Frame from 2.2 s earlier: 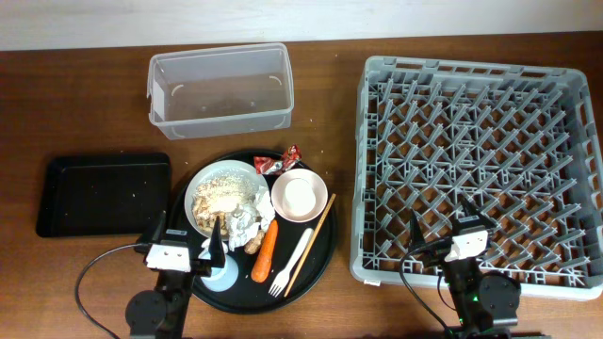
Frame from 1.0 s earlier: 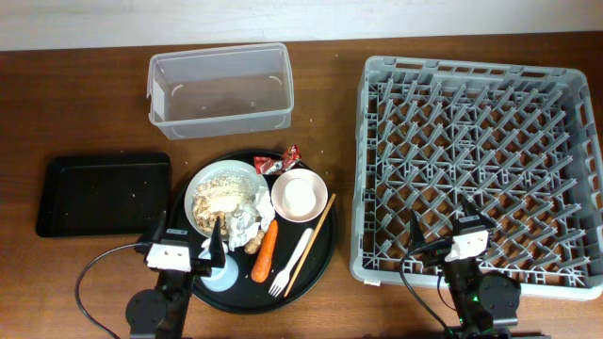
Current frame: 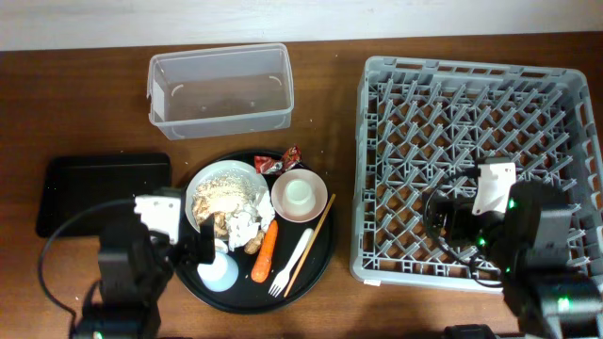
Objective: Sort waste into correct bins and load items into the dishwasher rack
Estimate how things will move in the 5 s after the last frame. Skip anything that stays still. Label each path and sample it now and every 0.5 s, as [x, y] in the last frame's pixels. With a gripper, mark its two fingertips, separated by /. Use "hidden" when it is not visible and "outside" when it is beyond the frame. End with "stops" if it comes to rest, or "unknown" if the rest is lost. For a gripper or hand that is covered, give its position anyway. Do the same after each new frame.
white cup: [299, 194] [299, 194] [303, 191] [324, 176] [346, 161] [392, 158] [539, 203] [557, 220] [554, 230] [548, 236] [544, 237]
robot's left gripper: [159, 213]/[212, 219] [157, 221]/[210, 222] [118, 246]/[164, 220] stops
robot's right gripper: [424, 196]/[475, 192] [385, 199]/[431, 186] [293, 201]/[334, 179] [277, 201]/[315, 184] [288, 194]/[310, 184] [404, 127]/[432, 131] [566, 170]/[589, 190] [563, 200]/[583, 221] [568, 210]/[589, 230] [556, 216]/[575, 236] [533, 207]/[564, 237]

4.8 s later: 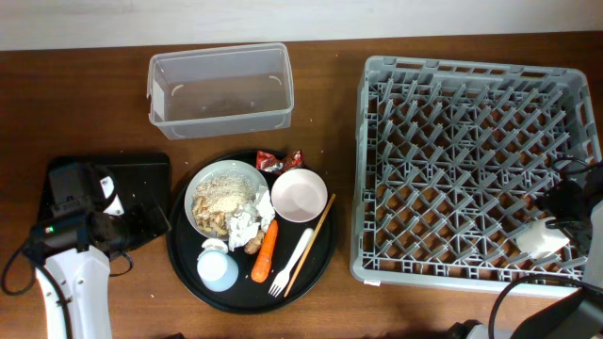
light blue cup: [218, 270] [218, 270] [218, 270] [218, 270] hidden hidden [291, 179] [502, 173] [567, 182] [570, 186] [567, 191]
robot's right gripper: [547, 210]/[576, 240] [436, 178]/[473, 185] [258, 252]/[284, 221] [210, 283]/[235, 244] [203, 288]/[225, 251] [206, 281]/[221, 257] [296, 181]/[322, 164] [533, 142]/[562, 156] [576, 162]/[599, 179] [575, 168]/[597, 185] [547, 154]/[587, 186]

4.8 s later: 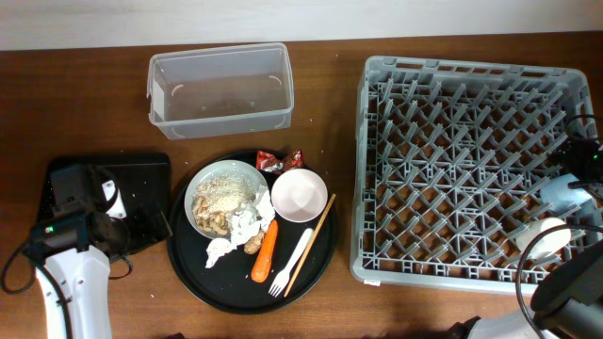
pink bowl: [299, 195] [299, 195] [299, 195] [298, 196] [309, 167] hidden hidden hidden [551, 96] stops
robot's right gripper: [557, 159]/[597, 191] [443, 146]/[484, 157] [309, 189]/[340, 172] [309, 196]/[327, 187] [322, 177]/[322, 176] [488, 76]/[489, 76] outside [585, 108]/[586, 108] [565, 109]/[566, 109] [572, 99]/[573, 99] [566, 97]/[566, 97]

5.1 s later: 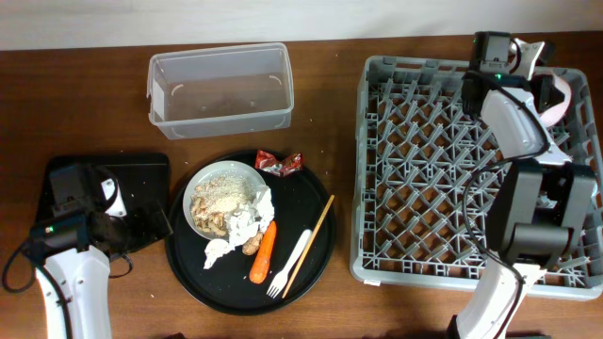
pink bowl: [551, 100] [552, 98] [528, 106] [519, 111] hidden [517, 113] [517, 113] hidden hidden hidden hidden
crumpled white napkin: [260, 206] [260, 206] [260, 206] [260, 206] [260, 206] [260, 206] [261, 201] [268, 177] [264, 152] [254, 125] [246, 104]
robot's left gripper: [119, 248]/[166, 224] [121, 247]/[167, 223] [121, 246]/[167, 222] [121, 246]/[167, 222] [121, 245]/[167, 221] [165, 222]/[213, 214] [238, 196]/[280, 204] [265, 198]/[265, 198] [241, 86]/[241, 86] [235, 109]/[267, 112] [269, 171]/[304, 153]
robot's right gripper: [563, 99]/[563, 99] [563, 95]/[563, 95] [523, 96]/[544, 93] [484, 115]/[528, 109] [415, 152]/[462, 157] [369, 184]/[417, 182] [409, 176]/[460, 184] [432, 178]/[484, 187] [442, 178]/[495, 187] stops

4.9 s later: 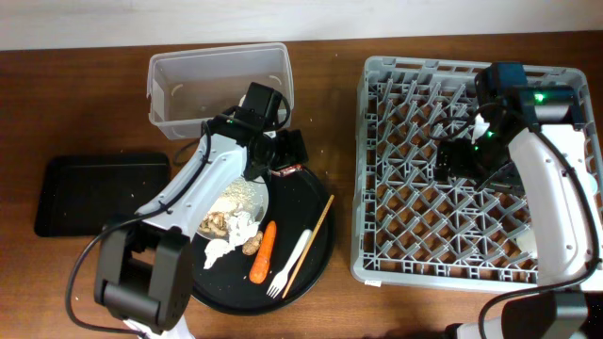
red wrapper: [279, 164] [281, 165] [276, 99] [270, 104] [266, 112] stops
crumpled white napkin: [243, 228] [243, 228] [243, 228] [243, 228] [243, 228] [243, 228] [243, 228] hidden hidden [237, 121] [237, 121]
robot's left gripper: [268, 166]/[305, 154] [288, 166]/[288, 166] [275, 111]/[275, 111] [232, 91]/[253, 83] [207, 200]/[256, 199] [224, 228]/[258, 225] [241, 223]/[241, 223] [254, 87]/[254, 87] [223, 113]/[264, 105] [192, 198]/[241, 191] [195, 252]/[235, 246]

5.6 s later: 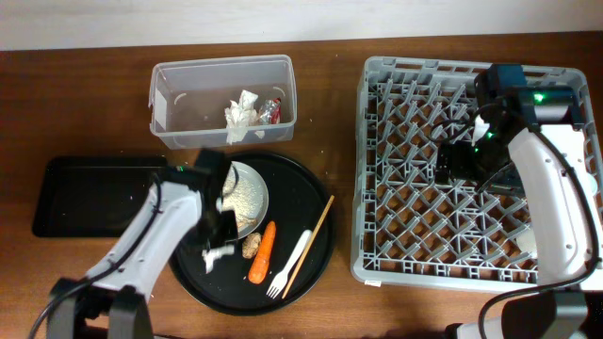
small white tissue scrap: [218, 255] hidden [262, 106] stops
orange carrot: [263, 252] [263, 252] [263, 252] [263, 252] [264, 253] [231, 213] [156, 178] [83, 202] stops
robot's left gripper: [218, 249]/[218, 249] [245, 89]/[246, 89] [205, 168]/[254, 165] [251, 261]/[281, 263] [256, 268]/[275, 269] [261, 259]/[273, 260] [144, 190]/[156, 183] [85, 221]/[100, 203] [192, 202]/[238, 191] [222, 261]/[263, 259] [233, 252]/[266, 249]

